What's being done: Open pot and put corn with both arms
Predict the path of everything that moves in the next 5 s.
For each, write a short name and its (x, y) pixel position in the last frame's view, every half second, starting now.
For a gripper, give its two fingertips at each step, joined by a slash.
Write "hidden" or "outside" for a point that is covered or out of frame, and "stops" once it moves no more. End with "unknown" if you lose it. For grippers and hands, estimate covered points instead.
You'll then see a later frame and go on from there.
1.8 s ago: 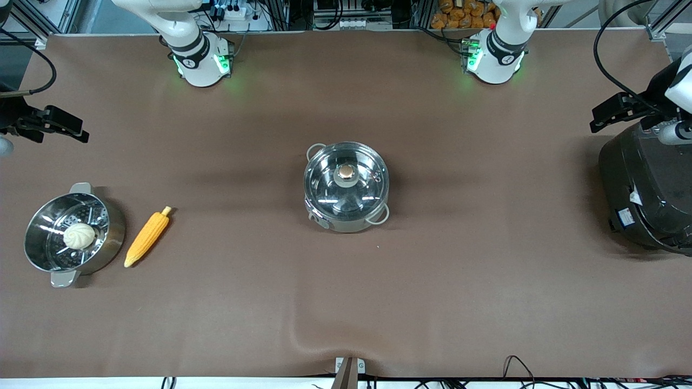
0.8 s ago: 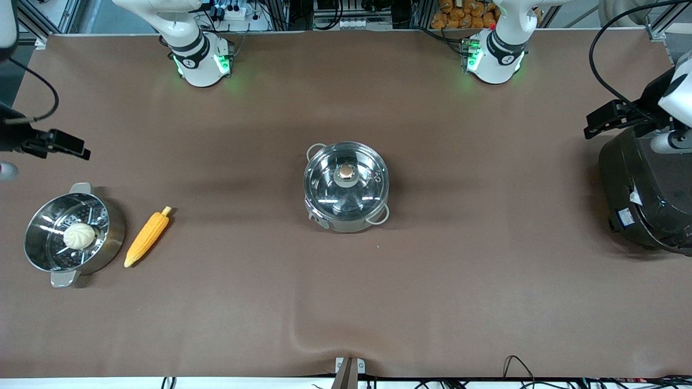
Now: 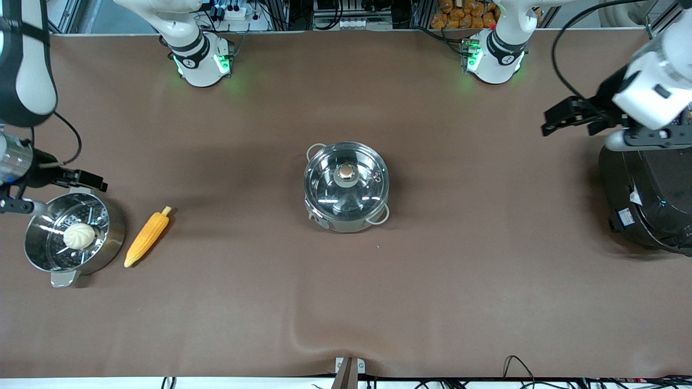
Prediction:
yellow corn cob: (148, 237) (148, 237) (148, 237) (148, 237) (148, 237) (149, 237) (148, 239) (144, 240) (149, 236) (173, 234) (201, 229)
glass pot lid with knob: (346, 179) (346, 179) (346, 179) (346, 179) (346, 179) (346, 179) (346, 179) (346, 180) (354, 188) (424, 197) (497, 193)
robot's left gripper: (543, 133)/(585, 132) (484, 145)/(526, 149) (379, 158)/(416, 155) (329, 179)/(360, 169) (328, 181)/(359, 172) (330, 182)/(360, 173) (332, 180)/(355, 172) (336, 178)/(352, 172) (344, 182)/(360, 176) (419, 194)/(437, 185) (495, 193)/(514, 185)
robot's right gripper: (70, 184)/(103, 188) (89, 205)/(118, 211) (113, 223)/(139, 229) (127, 231)/(152, 239) (133, 230)/(157, 239) (139, 230)/(160, 237) (145, 232)/(157, 236) (136, 238)/(146, 238) (143, 233)/(155, 230) (169, 230)/(182, 226) (192, 227)/(204, 222)

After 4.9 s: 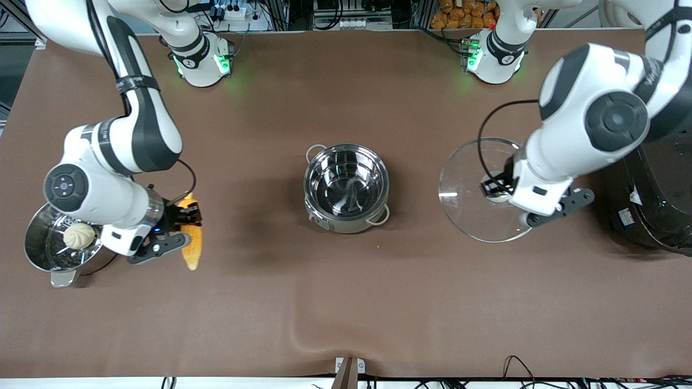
yellow corn cob: (190, 231) (261, 217) (312, 203) (342, 194) stops
glass pot lid with knob: (492, 190) (528, 207) (532, 209) (528, 208) (524, 208) (517, 208) (504, 211) (498, 210) (498, 207) stops
robot's left gripper: (488, 191)/(507, 183) (533, 210)/(550, 202) (535, 217)/(550, 211) (526, 207)/(542, 203) (522, 205)/(538, 203) (513, 206)/(528, 206) (502, 208)/(517, 208) (496, 207)/(511, 207) (496, 204)/(511, 204) stops
robot's right gripper: (185, 228)/(197, 223) (251, 213)/(263, 205) (317, 197)/(325, 187) (335, 193)/(342, 184) (340, 187)/(346, 178) (326, 194)/(344, 173) (253, 204)/(283, 184) (167, 198)/(204, 185) (91, 179)/(133, 173) (49, 148)/(93, 145) (43, 144)/(87, 145)

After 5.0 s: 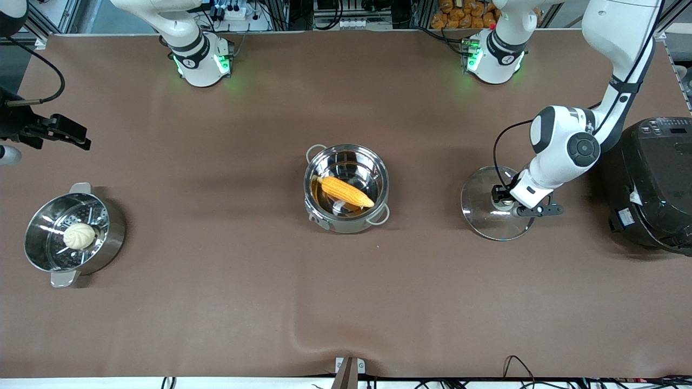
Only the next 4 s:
robot's left gripper: (496, 201)/(511, 200) (510, 205)/(540, 203) (563, 188)/(603, 185) (585, 165)/(630, 161) (601, 151)/(647, 147) (601, 139)/(647, 135) (595, 138)/(641, 135) (612, 135)/(658, 133) (611, 137)/(658, 135)
robot's right gripper: (43, 144)/(87, 145) (40, 145)/(84, 147) (26, 145)/(71, 145) (26, 145)/(71, 146) (24, 148)/(70, 148) (25, 147)/(70, 148) (25, 145)/(70, 146) (19, 142)/(64, 144) (19, 142)/(64, 144)

